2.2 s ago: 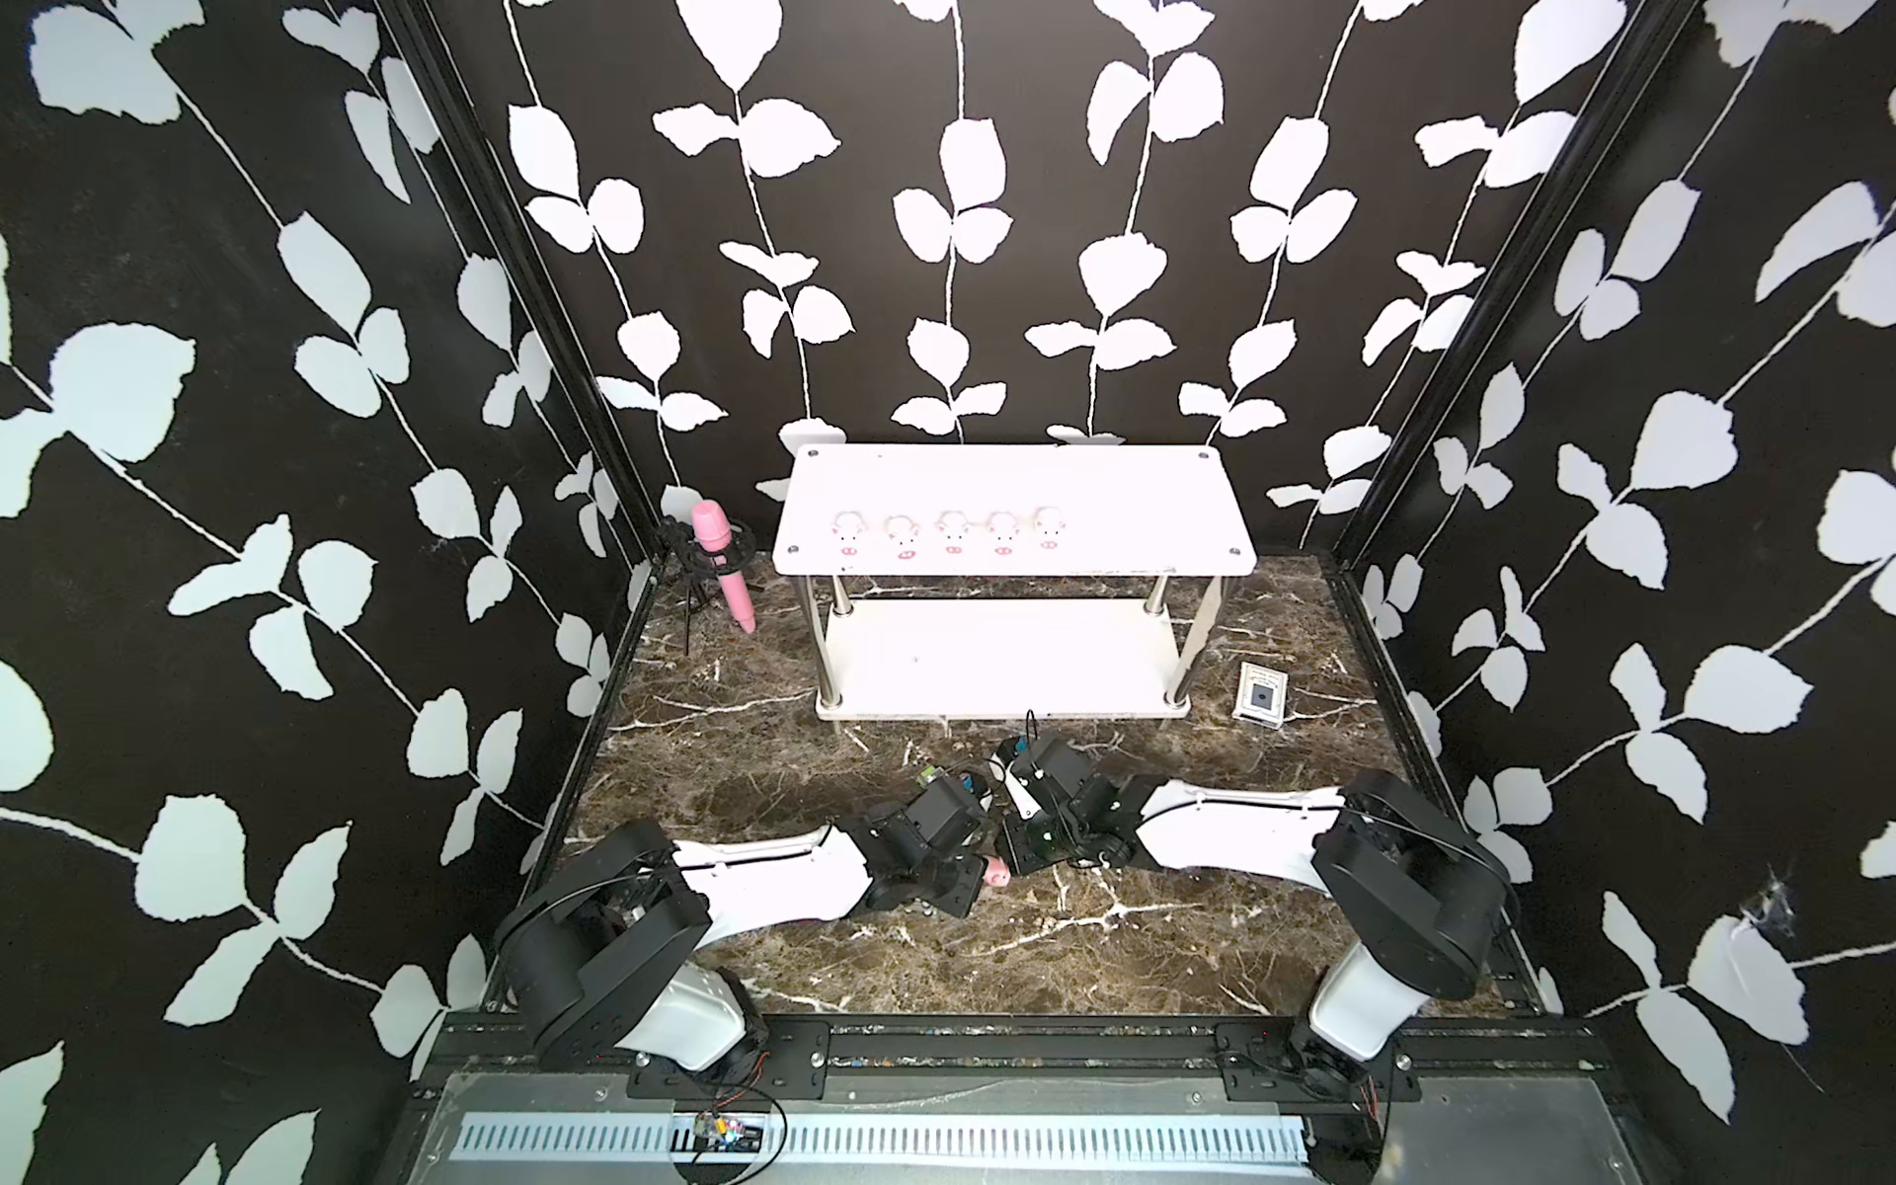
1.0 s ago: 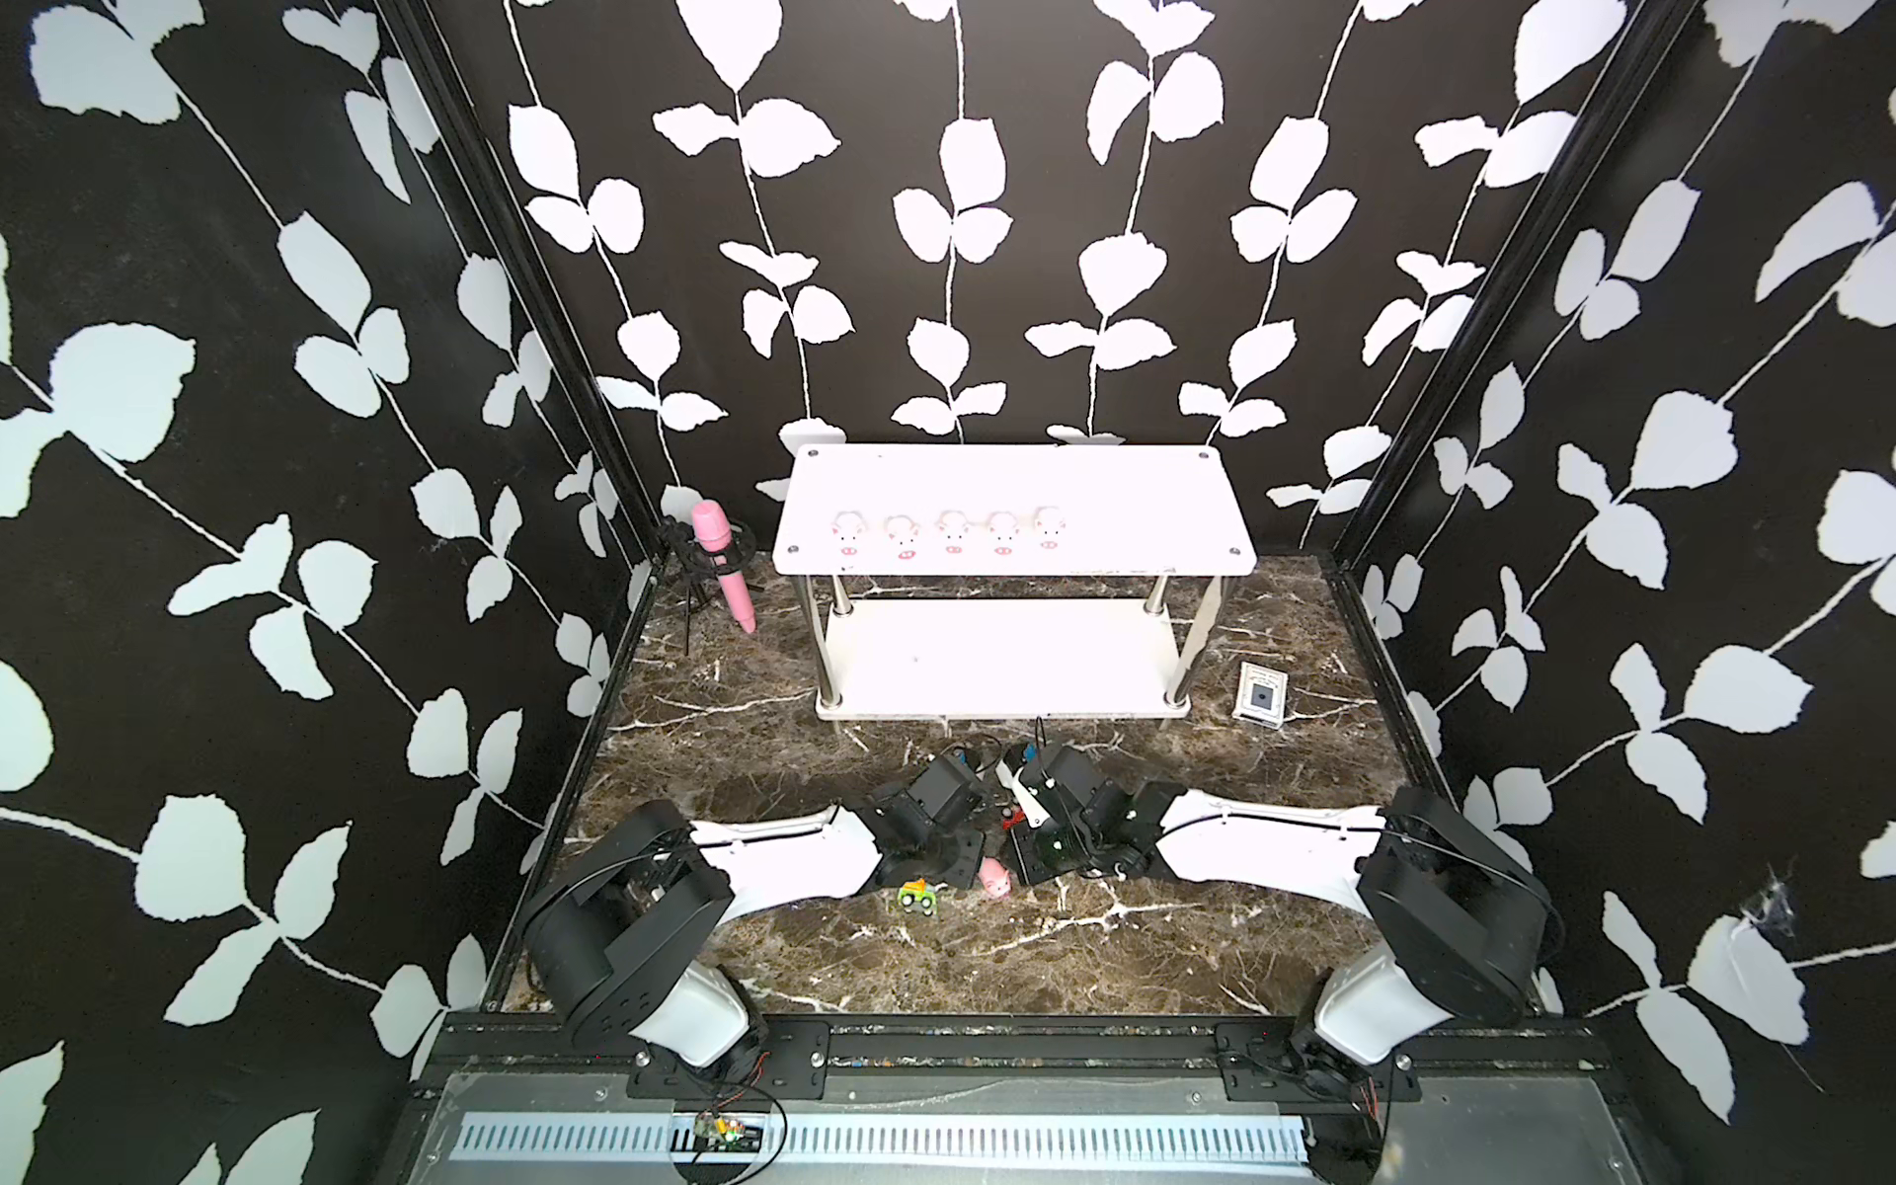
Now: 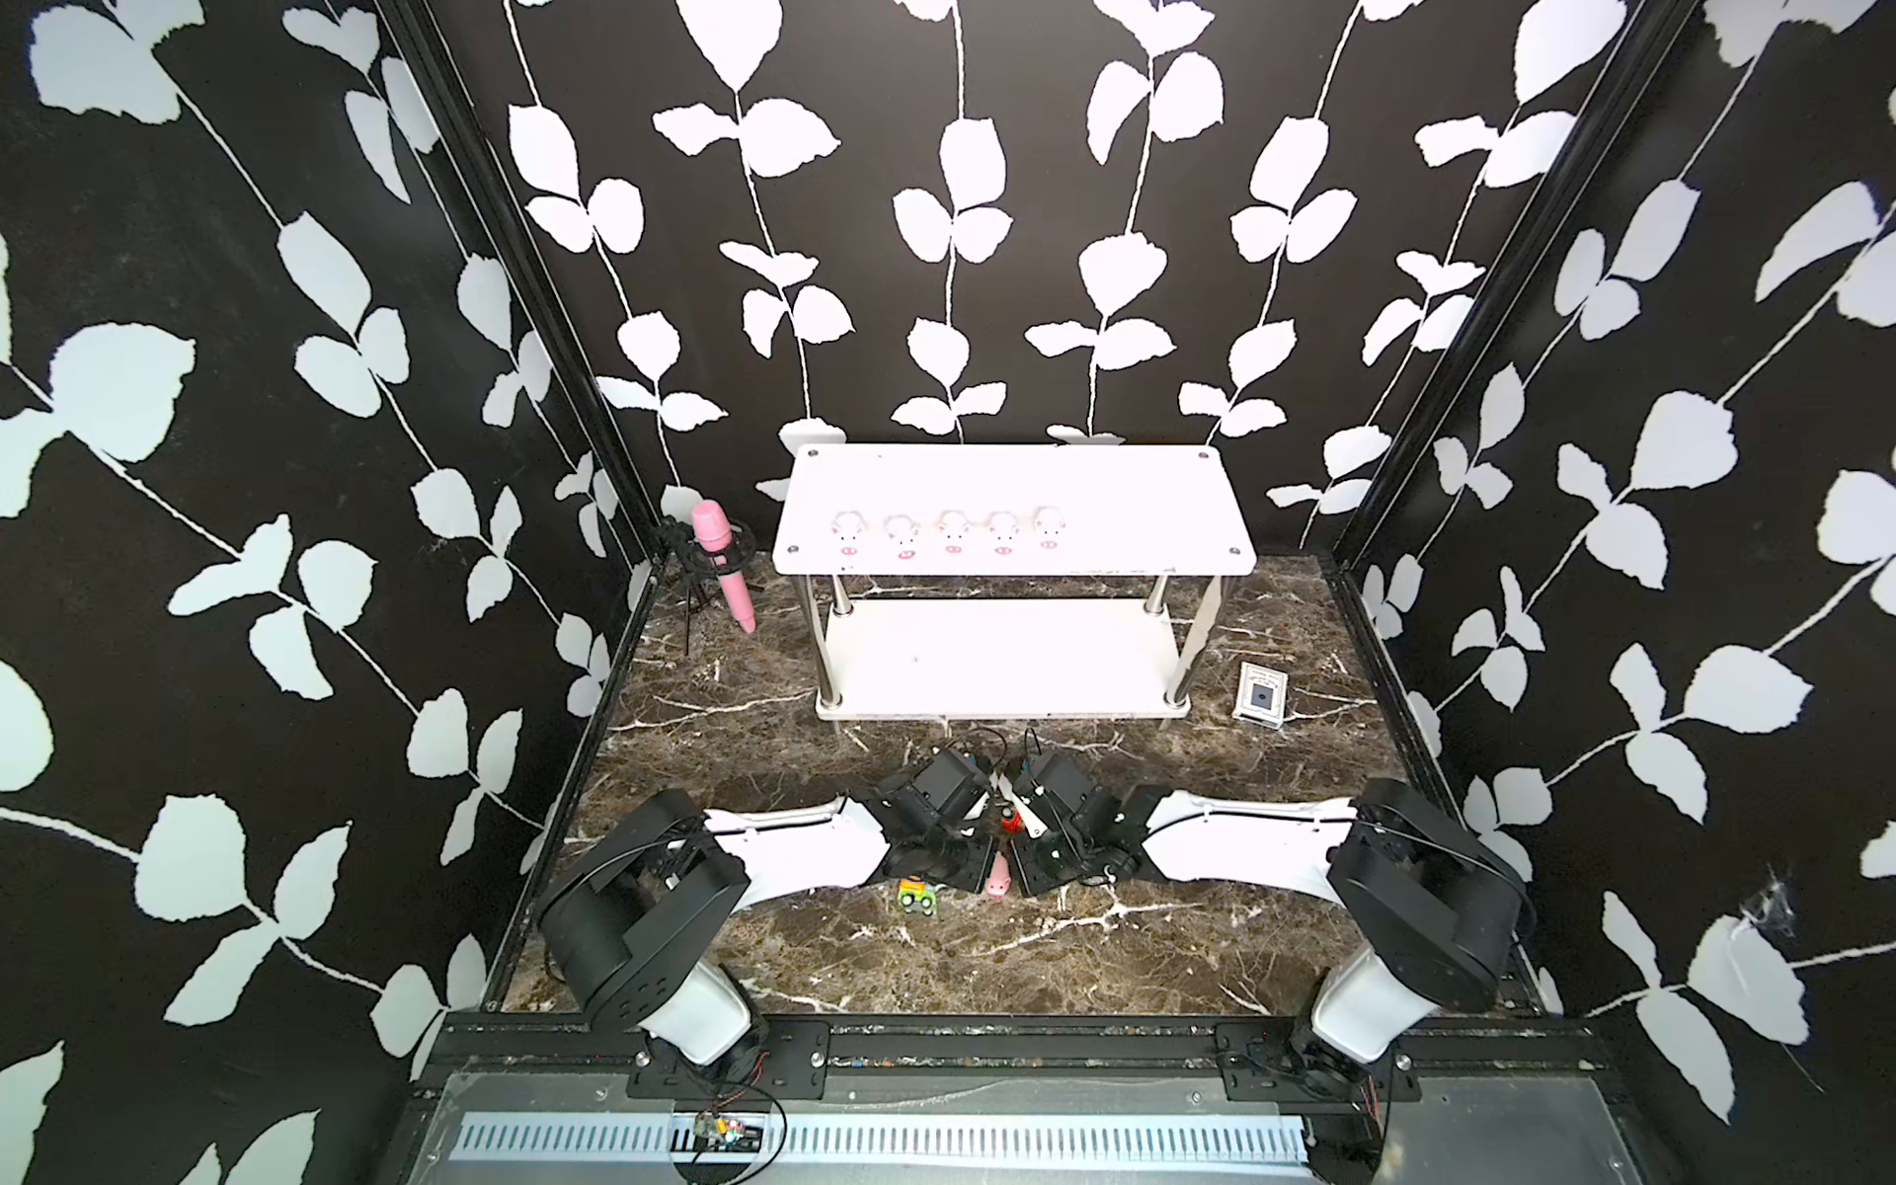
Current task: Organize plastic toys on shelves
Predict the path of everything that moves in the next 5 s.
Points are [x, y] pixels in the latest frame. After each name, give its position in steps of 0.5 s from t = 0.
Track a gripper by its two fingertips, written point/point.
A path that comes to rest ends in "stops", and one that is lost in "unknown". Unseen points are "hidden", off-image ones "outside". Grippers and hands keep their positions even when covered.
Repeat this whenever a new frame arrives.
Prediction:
pink toy pig: [995, 874] [998, 874] [1001, 874] [1004, 871] [1014, 855] [1024, 839] [1061, 762] [1109, 650] [1117, 571] [1112, 537] [1108, 533]
robot's left gripper: [987, 868]/[987, 868] [977, 869]/[977, 869] [986, 873]/[986, 874] [989, 876]/[990, 876] [991, 876]/[992, 877] [951, 849]/[960, 851] [917, 836]/[928, 839] stops
robot's right gripper: [1009, 872]/[1015, 870] [1004, 859]/[1023, 854] [996, 876]/[1016, 872] [997, 880]/[1012, 877] [998, 879]/[1002, 878] [1019, 870]/[1022, 869] [1072, 751]/[1074, 751] [1108, 656]/[1110, 655] [1115, 564]/[1117, 564] [1112, 543]/[1114, 542] [1111, 542]/[1113, 542]

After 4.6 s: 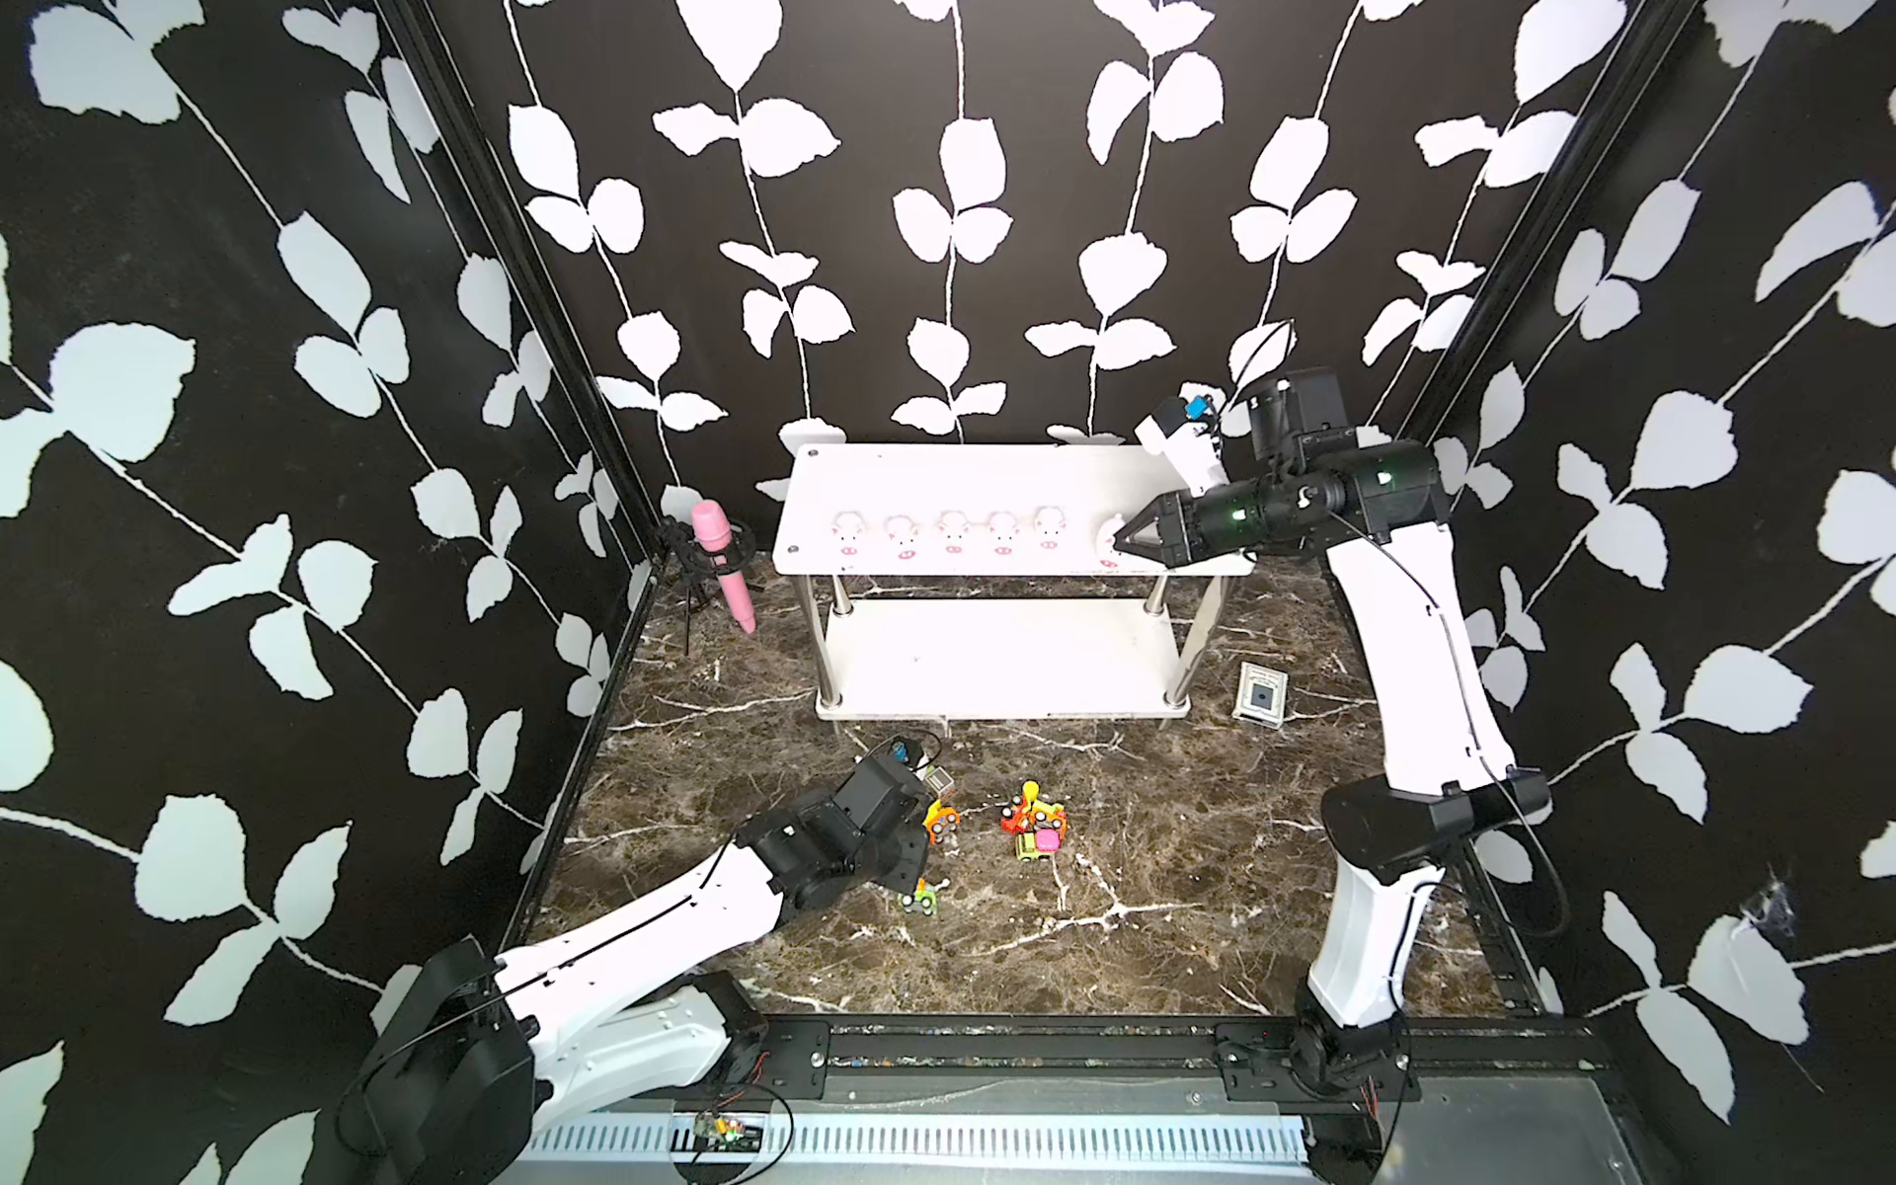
robot's left gripper: [906, 838]/[917, 842] [906, 839]/[917, 843] [907, 841]/[918, 845] [910, 840]/[920, 843] [908, 837]/[921, 841] [899, 825]/[920, 831] [898, 824]/[928, 829] [904, 805]/[942, 811] [912, 761]/[962, 770] [918, 762]/[973, 775] [928, 777]/[966, 785]
robot's right gripper: [1113, 542]/[1114, 542] [1110, 543]/[1112, 543] [1105, 536]/[1106, 536] [1097, 529]/[1112, 529] [1099, 527]/[1122, 527] [1120, 535]/[1145, 533] [1104, 665]/[1128, 658] [1073, 784]/[1100, 777] [1020, 823]/[1047, 812] [1009, 822]/[1036, 810] [1006, 830]/[1033, 818]

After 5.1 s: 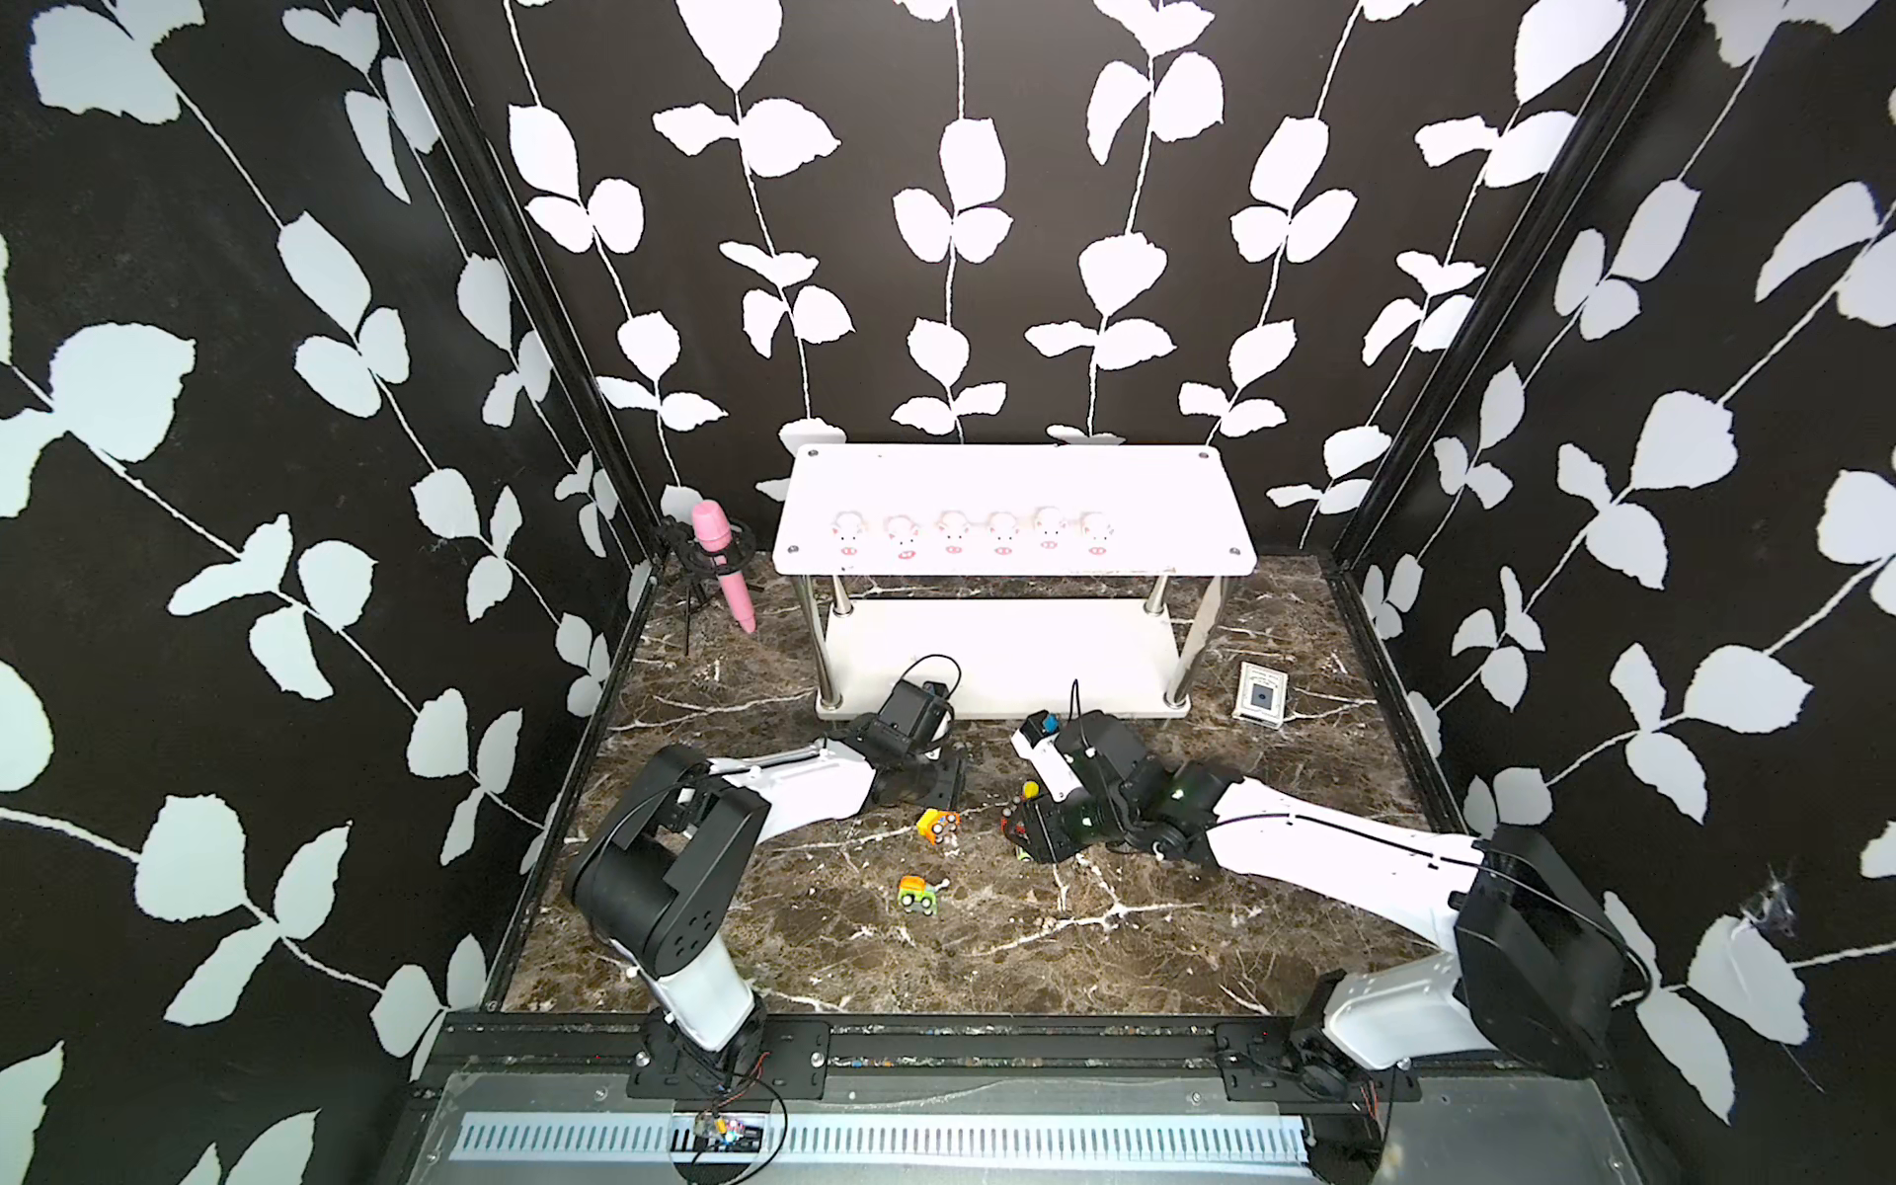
robot's right gripper: [1005, 833]/[1032, 821] [997, 839]/[1024, 828] [969, 845]/[979, 841] [936, 841]/[939, 840] [941, 828]/[943, 827] [953, 819]/[956, 818] [956, 810]/[959, 809] [973, 795]/[990, 791] [1015, 789]/[1039, 786] stops

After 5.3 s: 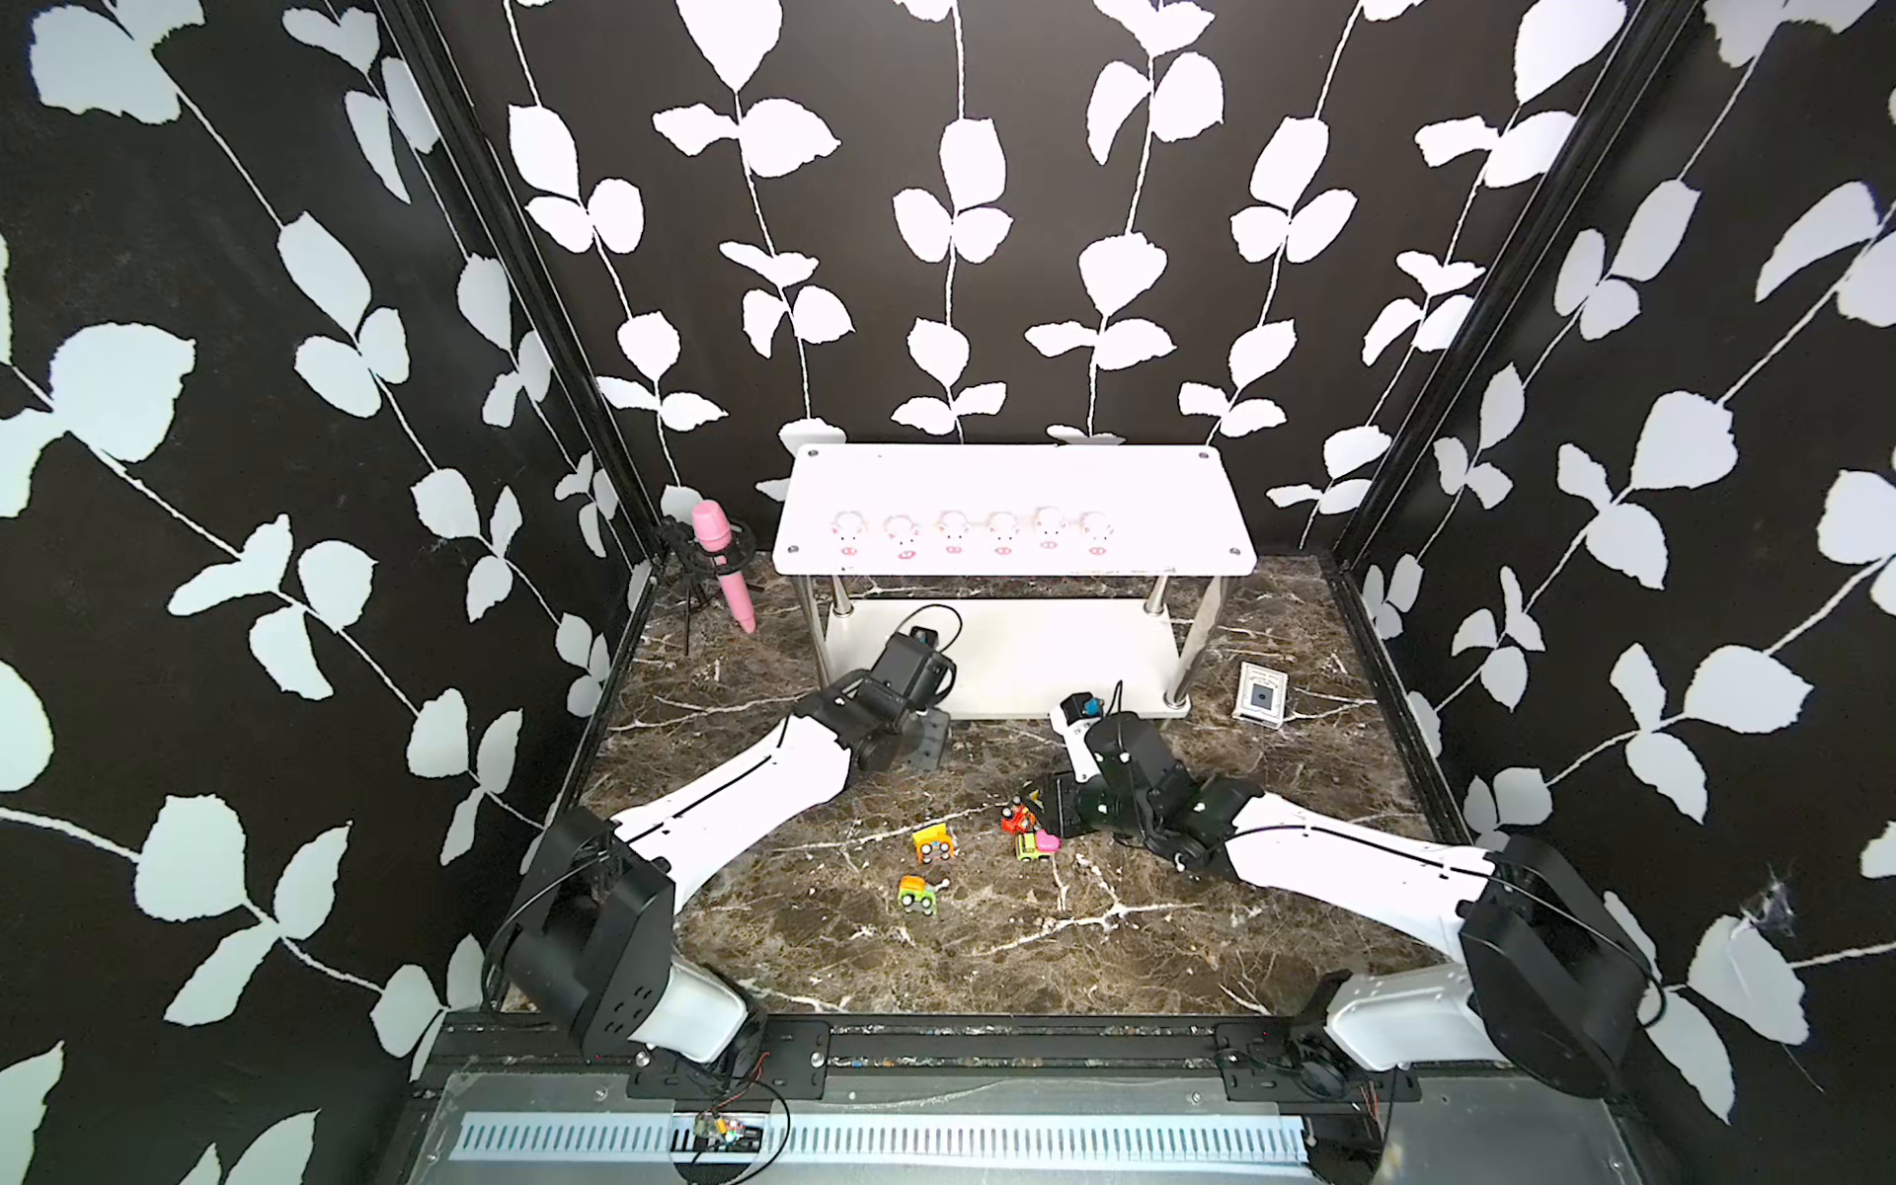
robot's left gripper: [909, 724]/[924, 728] [886, 690]/[901, 693] [875, 677]/[890, 678] [875, 666]/[889, 666] [871, 669]/[899, 669] [864, 669]/[902, 671] [867, 695]/[909, 702] [875, 769]/[908, 775] [889, 818]/[914, 819] [894, 816]/[917, 817] [920, 803]/[943, 804]
robot's right gripper: [1021, 795]/[1046, 792] [1021, 795]/[1045, 792] [1020, 796]/[1044, 793] [1021, 801]/[1044, 798] [1020, 804]/[1044, 801] [1019, 806]/[1043, 802] [1018, 807]/[1042, 804] [982, 846]/[1005, 838] [949, 884]/[961, 879] [952, 861]/[957, 859] [948, 855]/[955, 852]

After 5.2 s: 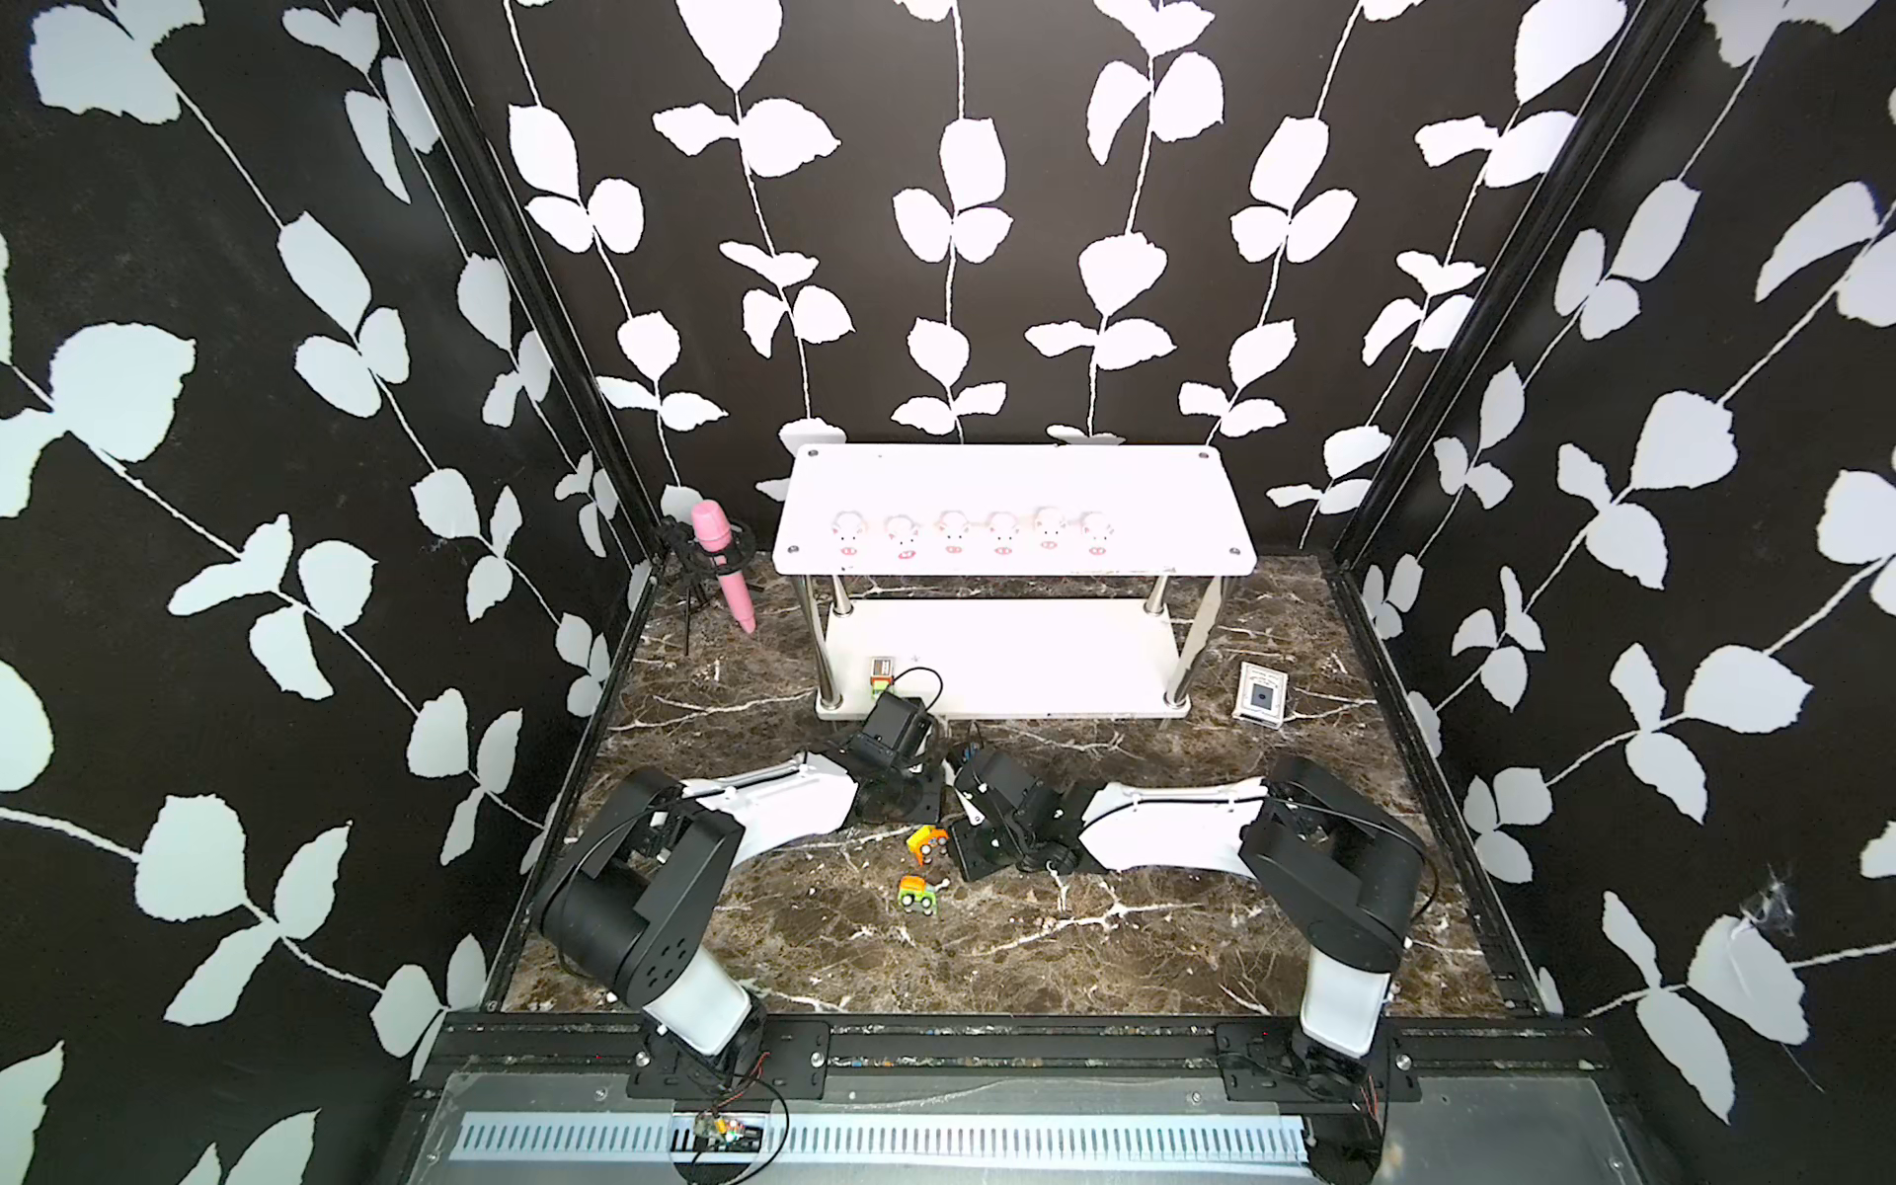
robot's left gripper: [920, 800]/[944, 801] [897, 820]/[903, 820] [900, 868]/[901, 868] [888, 832]/[890, 832] [916, 822]/[921, 822] [909, 822]/[918, 821] [906, 822]/[915, 822] [902, 823]/[915, 822] [897, 828]/[918, 827] [899, 831]/[924, 829] [911, 829]/[935, 828]

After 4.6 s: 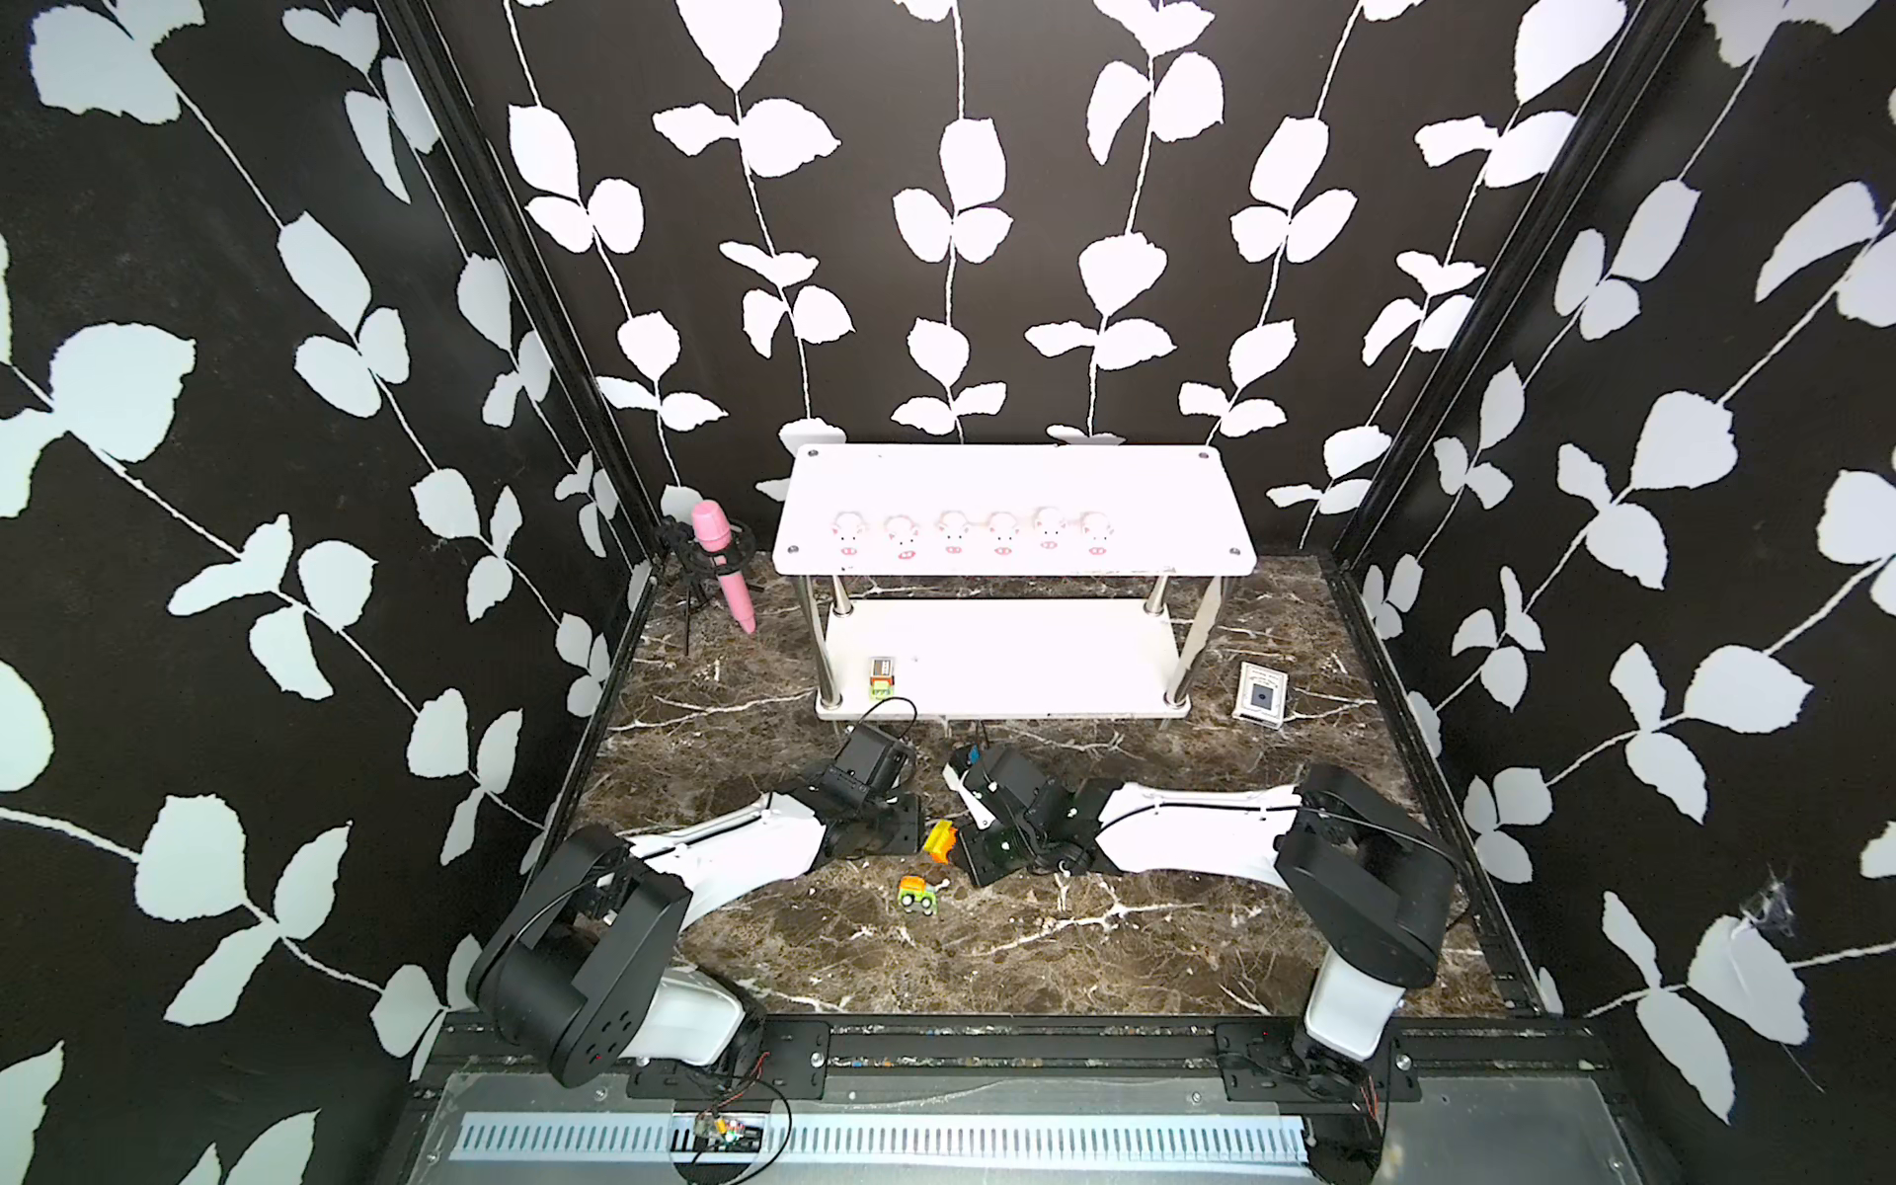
robot's left gripper: [899, 831]/[924, 829] [922, 824]/[946, 823] [930, 807]/[953, 807] [937, 834]/[937, 834] [964, 873]/[964, 873] [941, 863]/[941, 863] [938, 842]/[939, 842] [921, 826]/[953, 831] [932, 834]/[969, 846] [948, 831]/[962, 836] [936, 737]/[952, 740]
robot's right gripper: [956, 859]/[964, 855] [967, 869]/[976, 865] [955, 870]/[972, 864] [976, 839]/[979, 839] [955, 811]/[955, 811] [946, 820]/[947, 820] [969, 827]/[976, 825] [982, 810]/[998, 806] [1014, 805]/[1036, 802] [1017, 804]/[1039, 801] [1038, 800]/[1058, 797]

